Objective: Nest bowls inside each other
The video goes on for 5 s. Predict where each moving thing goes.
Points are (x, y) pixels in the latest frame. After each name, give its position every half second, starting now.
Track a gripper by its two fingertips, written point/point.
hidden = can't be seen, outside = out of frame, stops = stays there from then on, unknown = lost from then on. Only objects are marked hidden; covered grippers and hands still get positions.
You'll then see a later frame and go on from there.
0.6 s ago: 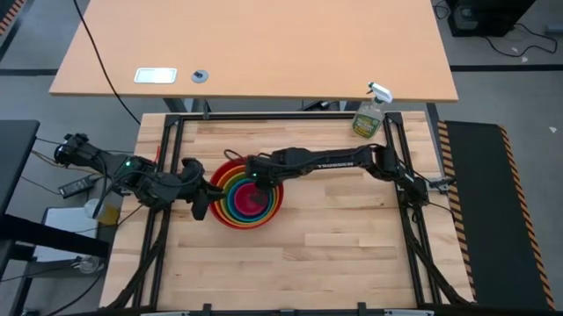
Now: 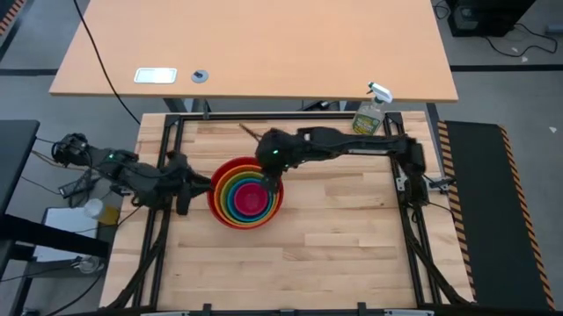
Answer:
robot's left gripper: (214, 183)/(215, 189) (214, 169)/(214, 171) (212, 161)/(212, 161) (209, 157)/(209, 157) (215, 161)/(215, 161) stops
robot's right gripper: (261, 171)/(262, 167) (270, 157)/(271, 153) (301, 153)/(302, 150) (323, 151)/(324, 150) (335, 153)/(335, 153) (339, 153)/(340, 152) (341, 148)/(342, 147) stops

